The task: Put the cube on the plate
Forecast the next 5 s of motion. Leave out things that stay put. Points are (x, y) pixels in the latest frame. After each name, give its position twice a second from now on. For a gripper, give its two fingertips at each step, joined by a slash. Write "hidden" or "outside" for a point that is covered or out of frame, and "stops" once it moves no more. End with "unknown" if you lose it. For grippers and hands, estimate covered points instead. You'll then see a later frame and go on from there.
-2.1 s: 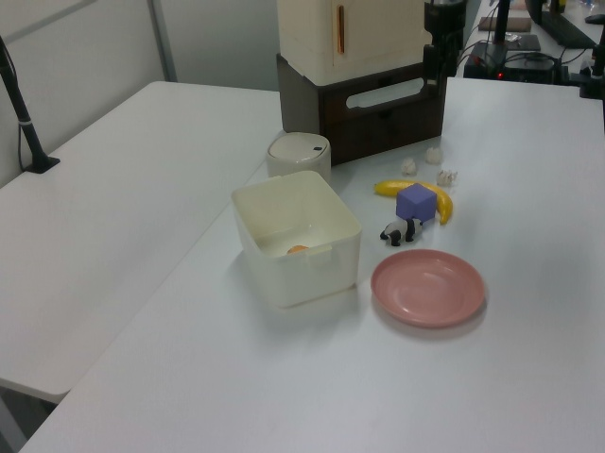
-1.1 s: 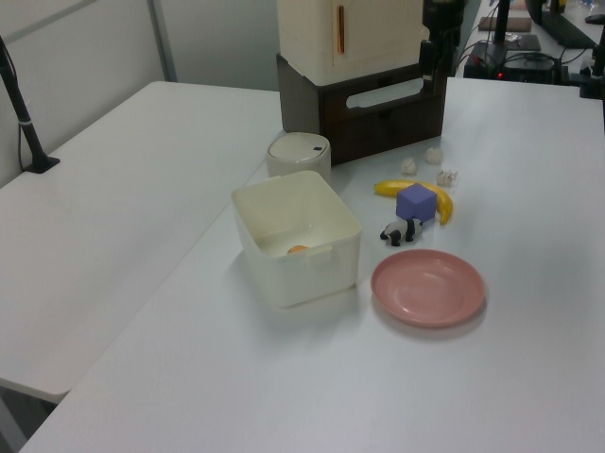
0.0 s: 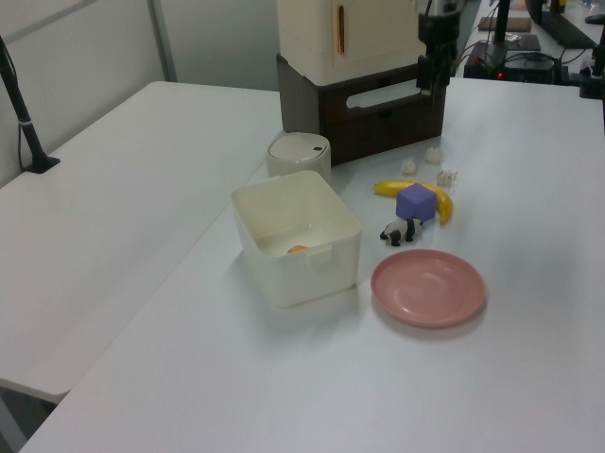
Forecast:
purple cube: (416, 204) (416, 204) (416, 204) (416, 204) (411, 206) (409, 196) (409, 240) (418, 281) stops
gripper: (445, 87)/(429, 105) (440, 130)/(426, 151) (437, 159)/(411, 178) (430, 188)/(403, 206) (422, 205)/(404, 217) (420, 189)/(403, 200) (417, 235)/(401, 249) (428, 256)/(402, 283) (420, 200)/(393, 224) (440, 107)/(421, 125) (453, 83)/(434, 100)

